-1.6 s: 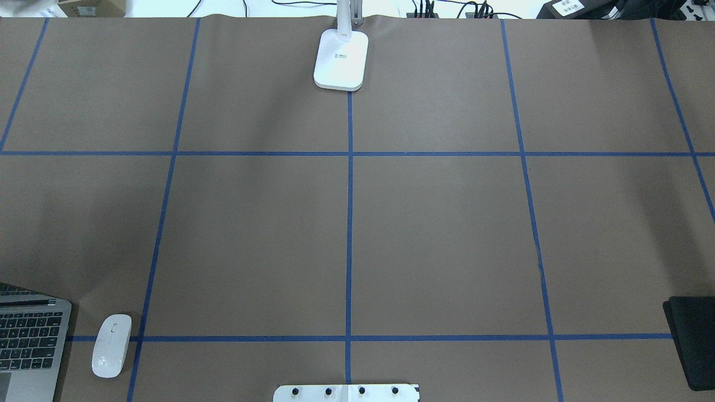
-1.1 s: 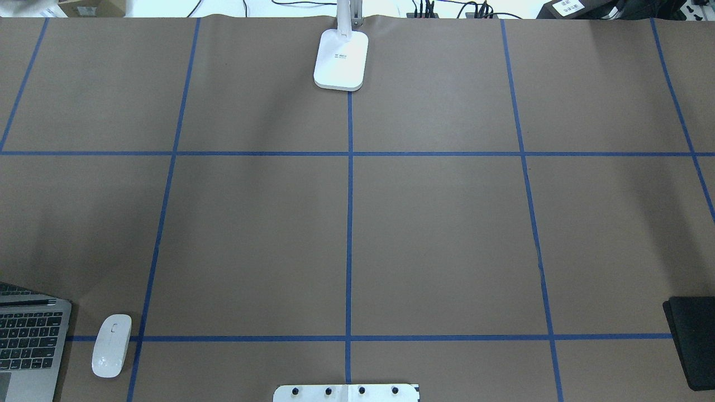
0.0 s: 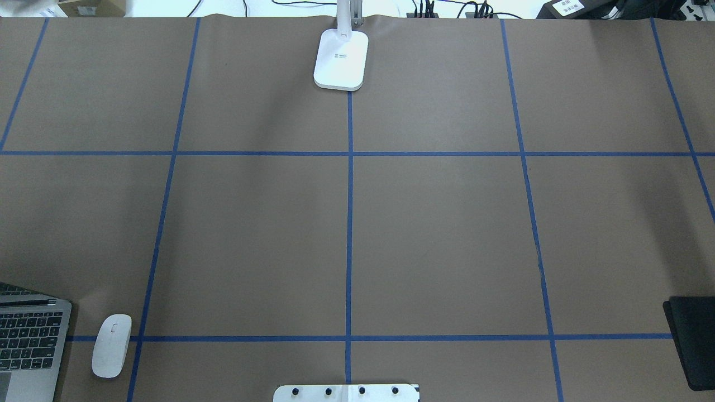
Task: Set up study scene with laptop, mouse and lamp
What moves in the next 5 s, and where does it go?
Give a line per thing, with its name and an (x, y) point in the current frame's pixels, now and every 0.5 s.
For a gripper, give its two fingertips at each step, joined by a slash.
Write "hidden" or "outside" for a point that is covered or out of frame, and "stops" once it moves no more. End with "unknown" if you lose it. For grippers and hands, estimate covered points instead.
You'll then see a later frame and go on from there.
open gray laptop: (20, 346) (20, 346) (20, 346) (20, 346) (20, 346) (20, 346) (20, 346) (20, 347) (19, 348) (30, 329) (56, 261)

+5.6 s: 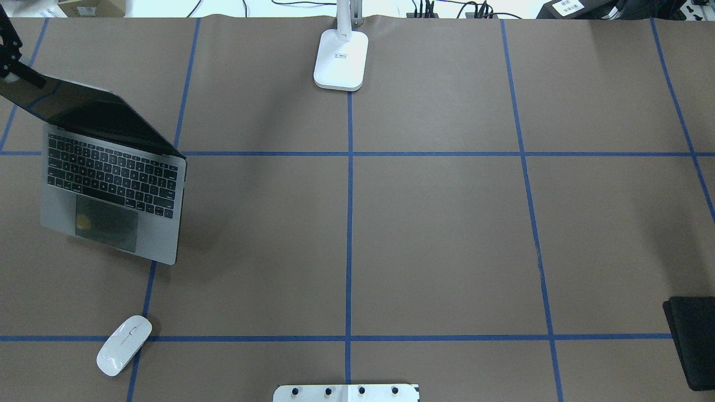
open gray laptop: (105, 169) (151, 152) (199, 137) (250, 131) (283, 131) (290, 119) (297, 110) (303, 108) stops
robot's left gripper: (43, 88)/(45, 85) (114, 66)/(116, 63) (186, 65)/(187, 63) (252, 63)/(253, 60) (284, 70)/(284, 68) (286, 62)/(286, 60) (299, 60)/(299, 58) (302, 68)/(303, 59) (258, 76)/(263, 37) (182, 79)/(194, 30) (82, 76)/(102, 30)

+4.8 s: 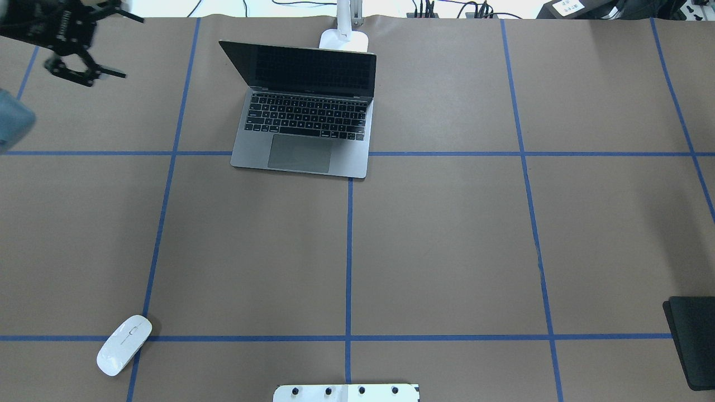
black mouse pad: (698, 343) (698, 343) (698, 343) (698, 343) (698, 343) (698, 343) (698, 343) (698, 343) (696, 344) (691, 345) (671, 318)
robot's left gripper: (125, 73)/(141, 24) (42, 99)/(66, 60) outside/(6, 104) outside outside outside outside stops
robot's right gripper: outside outside outside outside outside outside (710, 324)/outside (701, 329)/outside (700, 332)/outside (710, 337)/(712, 337) (700, 324)/(701, 325)

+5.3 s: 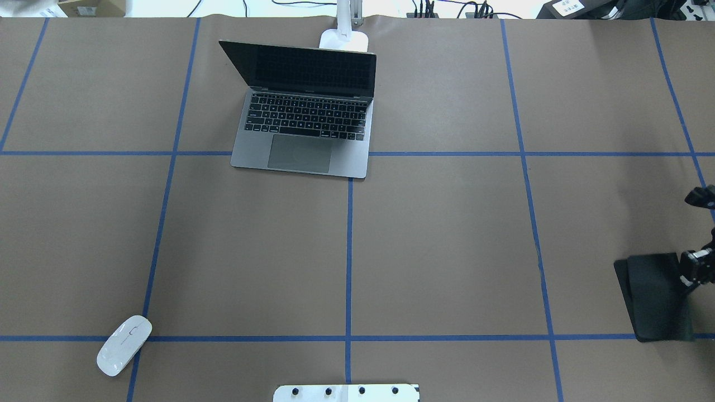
black mouse pad: (657, 297) (622, 227) (584, 163) (528, 152) (473, 142) (433, 129) (420, 112) (415, 96) (413, 127) (411, 150) (411, 150)
robot's left gripper: outside outside outside outside outside outside outside outside outside outside outside/(20, 146)
robot's right gripper: (681, 290)/(681, 290) (642, 219)/(643, 219) (599, 158)/(600, 158) (540, 136)/(541, 136) (481, 125)/(482, 126) (439, 115)/(440, 115) (425, 97)/(426, 97) (426, 72)/(427, 72) (417, 63)/(448, 68) (435, 75)/(484, 82) (487, 113)/(535, 115)

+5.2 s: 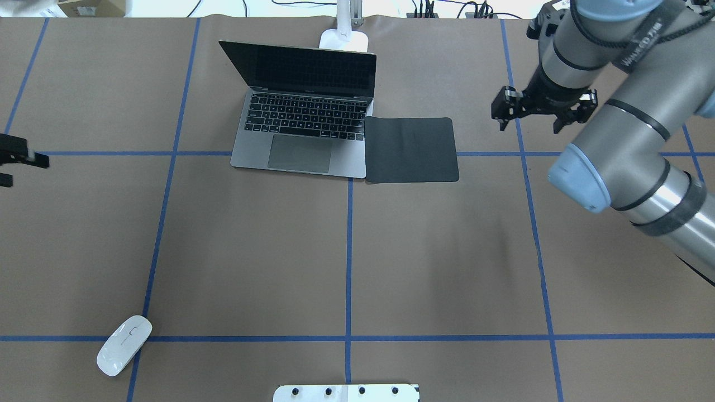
robot's left gripper: (12, 180)/(47, 164) (69, 220)/(105, 215) (88, 241)/(124, 248) (86, 257)/(123, 270) (82, 272)/(120, 289) (80, 282)/(119, 302) (77, 293)/(115, 315) (81, 306)/(118, 329) (90, 327)/(128, 349) (89, 331)/(127, 353) (92, 334)/(130, 356)
robot's right gripper: (504, 127)/(552, 128) (545, 164)/(592, 159) (563, 182)/(607, 171) (576, 185)/(616, 169) (600, 175)/(637, 159) (634, 164)/(668, 148) (642, 163)/(676, 147) stops

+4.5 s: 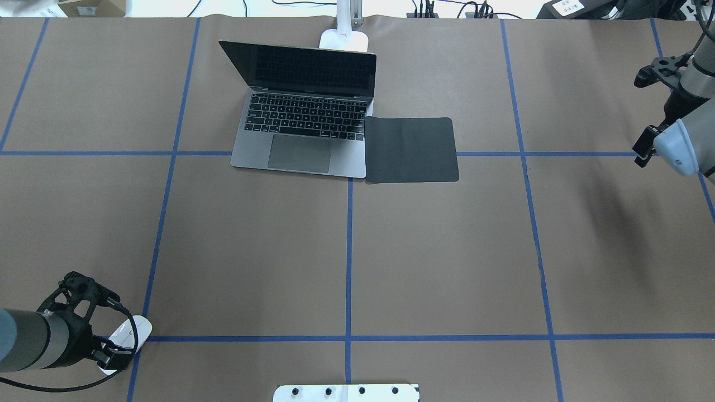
white computer mouse: (124, 345) (121, 346) (119, 343) (121, 343) (131, 341) (165, 326) (200, 311) (245, 291) (296, 264) (352, 235) (389, 199)
robot's left gripper: (89, 331)/(127, 353) (92, 334)/(130, 356) (94, 338)/(132, 360) (98, 339)/(135, 360) (112, 342)/(137, 355) (141, 336)/(166, 350) (183, 317)/(208, 330) (235, 293)/(262, 302) (283, 268)/(312, 273) (339, 242)/(368, 243) (377, 207)/(405, 205)

